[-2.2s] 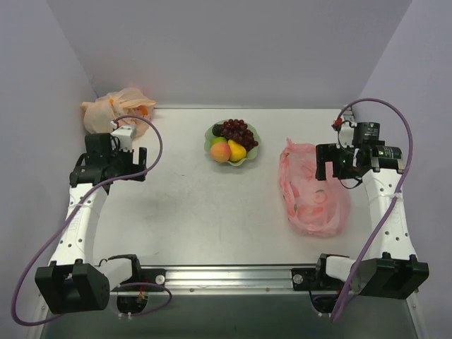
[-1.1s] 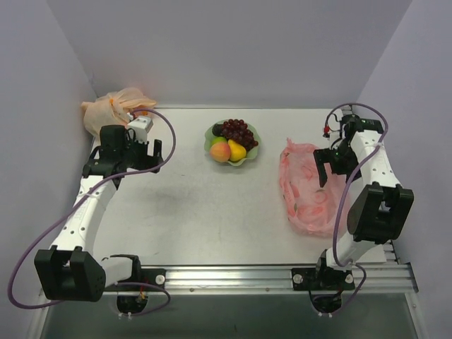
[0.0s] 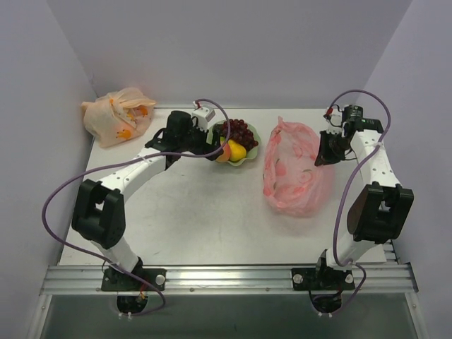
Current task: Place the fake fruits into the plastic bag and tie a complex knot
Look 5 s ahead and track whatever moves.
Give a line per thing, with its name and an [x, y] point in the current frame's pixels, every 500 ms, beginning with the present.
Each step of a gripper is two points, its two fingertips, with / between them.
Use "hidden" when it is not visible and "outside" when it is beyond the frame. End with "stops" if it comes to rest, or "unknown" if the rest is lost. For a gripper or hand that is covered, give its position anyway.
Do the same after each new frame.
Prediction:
pink plastic bag: [298, 170] [297, 170] [295, 170] [295, 170] [292, 171] [288, 175] stops
orange-red peach: [220, 152] [221, 152] [222, 152] [222, 151] [255, 141] [287, 171] [281, 179] stops
robot's left gripper: [205, 143]/[223, 152] [212, 148]/[230, 155] [216, 150]/[232, 157] [218, 151]/[233, 157] [241, 138]/[255, 145] [279, 165]/[293, 176] [269, 152]/[285, 164] [225, 112]/[239, 118] [220, 120]/[237, 129] [226, 124]/[241, 133] [232, 129]/[241, 136]
robot's right gripper: [316, 165]/[318, 165] [314, 164]/[316, 164] [313, 165]/[315, 165] [312, 165]/[314, 165] [309, 165]/[311, 165] [306, 165]/[307, 166] stops

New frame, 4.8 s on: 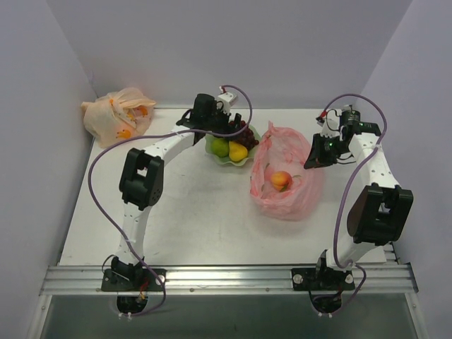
orange-red peach: [281, 181] [281, 181] [281, 181] [281, 181] [281, 181] [283, 181] [286, 181] [287, 178] [289, 173] stops
bunch of dark red grapes: [240, 133] [241, 135] [242, 133] [249, 131] [272, 142] [275, 171] [267, 170] stops
robot's left gripper: [229, 125]/[243, 135] [235, 132]/[240, 135] [237, 124]/[240, 126] [244, 120]/[246, 121] [273, 130]/[274, 131] [273, 157]/[277, 160] [266, 159]/[276, 168] [228, 135]/[240, 143] [279, 202]/[284, 216] [236, 143]/[248, 158] [216, 135]/[228, 148]
robot's right gripper: [305, 167]/[306, 167] [305, 167]/[306, 167] [305, 167]/[306, 168] [304, 168]/[305, 168] [303, 168]/[305, 168] [303, 167]/[304, 167] [301, 167]/[302, 167] [296, 170]/[297, 170] [299, 158]/[300, 158] [296, 163]/[298, 163] [296, 163]/[298, 162]

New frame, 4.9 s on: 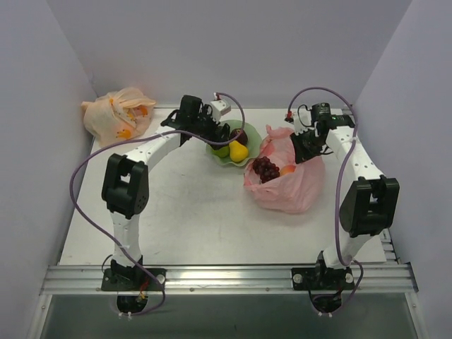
round green fruit: [220, 148] [222, 148] [224, 148] [224, 148] [224, 149] [224, 149] [227, 148] [227, 147] [235, 134] [273, 142] [282, 155]
robot's left gripper: [217, 131]/[229, 145] [215, 138]/[226, 153] [217, 144]/[226, 157] [220, 137]/[226, 146] [221, 131]/[231, 145] [219, 140]/[230, 153] [221, 147]/[232, 160] [222, 147]/[233, 158] [227, 131]/[238, 144] [277, 141]/[287, 153] [277, 153]/[289, 164]

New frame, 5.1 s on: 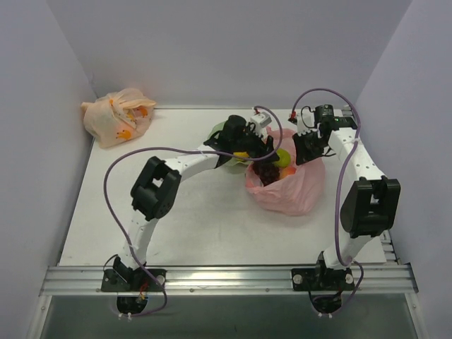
yellow pear: [242, 151] [242, 150] [242, 150] [243, 150] [243, 149] [243, 148] [245, 145] [259, 139] [269, 176] [273, 186] [272, 184]
robot's left gripper: [267, 147]/[279, 158] [228, 125]/[243, 134] [226, 141]/[240, 145] [234, 143]/[245, 145] [236, 144]/[250, 147] [237, 147]/[252, 151] [238, 147]/[252, 151] [254, 136]/[265, 141] [276, 186]/[287, 192] [259, 161]/[272, 171] [217, 133]/[232, 146]

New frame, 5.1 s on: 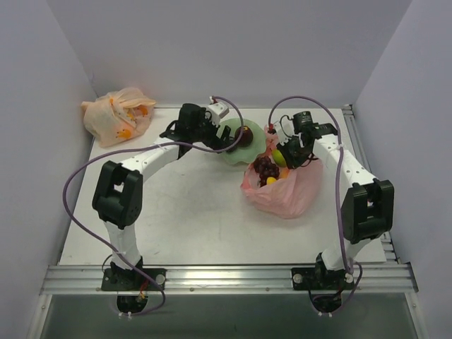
orange-red peach: [282, 174] [282, 174] [282, 174] [283, 174] [285, 174] [289, 170] stops
small blackish fruit: [230, 144] [230, 144] [230, 145] [244, 143] [274, 144] [287, 177] [287, 183] stops
robot's left gripper: [216, 132]/[231, 145] [223, 131]/[235, 146] [225, 139]/[236, 151] [230, 137]/[238, 144] [269, 138]/[276, 144] [289, 174]/[298, 181] [272, 153]/[284, 163] [238, 120]/[254, 131] [238, 130]/[253, 142] [240, 133]/[253, 144] [241, 123]/[254, 133]
robot's right gripper: [289, 168]/[290, 167] [290, 167]/[291, 166] [291, 166]/[292, 165] [291, 166]/[292, 166] [294, 166]/[295, 165] [300, 165]/[301, 165] stops

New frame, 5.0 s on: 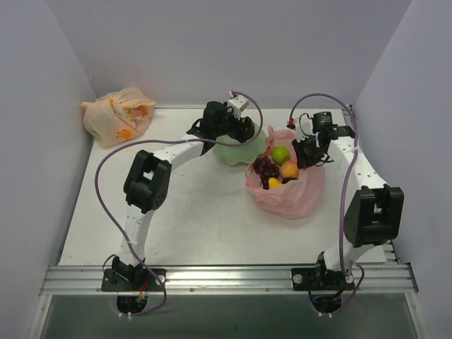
green scalloped bowl: [240, 141] [239, 141] [238, 141] [238, 141] [240, 142] [241, 139] [245, 129] [249, 123] stops
dark red apple: [245, 129] [274, 148] [282, 160] [287, 170] [283, 171] stops
robot's left gripper: [241, 123]/[254, 133] [269, 141]/[280, 152] [287, 168]/[296, 178] [277, 167]/[287, 180] [245, 155]/[256, 168] [234, 165]/[246, 175] [233, 148]/[246, 157] [238, 147]/[247, 160] [239, 160]/[239, 181] [230, 173]/[230, 196] [224, 173]/[227, 197]
robot's right gripper: [299, 167]/[300, 166] [299, 167]/[300, 166] [302, 166]/[303, 166] [302, 168]/[304, 167] [303, 169]/[304, 168] [302, 174]/[303, 174] [300, 179]/[301, 178] [296, 186]/[299, 184] [293, 180]/[309, 170] [286, 142]/[305, 130] [274, 144]/[284, 132]

